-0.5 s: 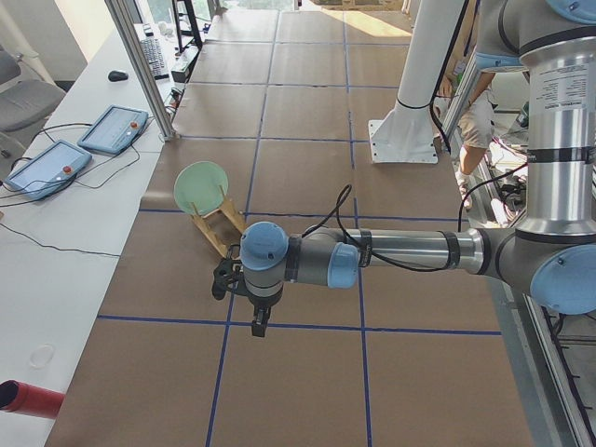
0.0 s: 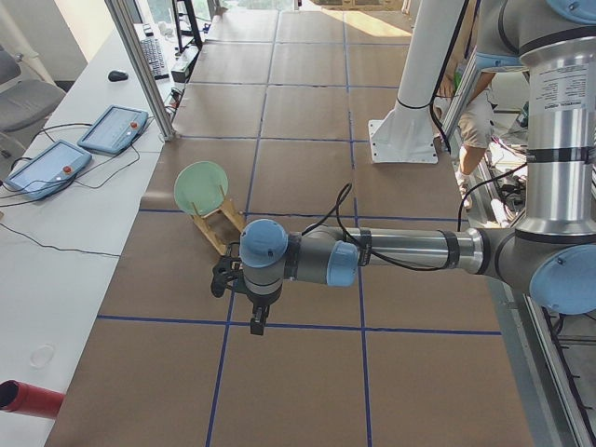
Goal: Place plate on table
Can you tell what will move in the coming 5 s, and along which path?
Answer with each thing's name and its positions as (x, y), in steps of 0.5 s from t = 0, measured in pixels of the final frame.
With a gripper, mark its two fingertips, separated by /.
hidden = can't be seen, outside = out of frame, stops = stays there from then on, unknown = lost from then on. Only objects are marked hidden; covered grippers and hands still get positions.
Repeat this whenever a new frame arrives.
pale green plate: (201, 188) hidden hidden hidden (201, 188) (201, 188) (201, 188) (200, 185) (193, 161) (187, 138) (197, 129)
black robot gripper: (256, 334)/(258, 329) (217, 298)/(220, 292) (182, 261)/(185, 256) (187, 223)/(188, 217) (192, 185)/(191, 178) (194, 177)/(192, 171) (195, 174)/(193, 168) (195, 167)/(194, 162) (188, 143)/(186, 138) (181, 118)/(179, 114) (192, 111)/(190, 106)

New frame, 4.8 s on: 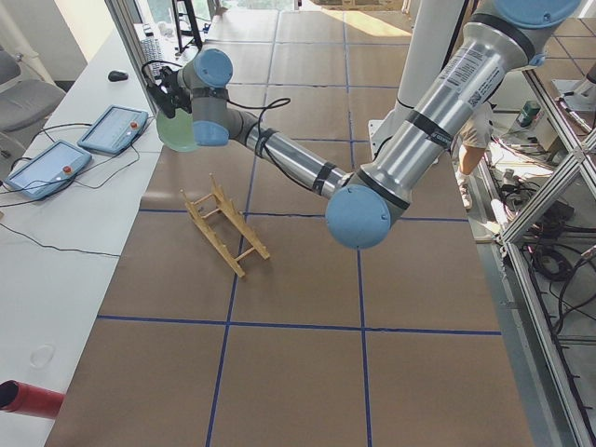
pale green plate: (183, 124) (219, 137) (255, 150) (285, 164) (295, 175) stops
black robot gripper: (177, 104)/(175, 100) (213, 120)/(212, 116) (249, 136)/(248, 132) (279, 151)/(279, 147) (289, 160)/(289, 156) (271, 158)/(271, 154) (252, 179)/(253, 174) (233, 265)/(236, 260) (229, 329)/(233, 323) (253, 346)/(255, 340) (267, 357)/(268, 350)

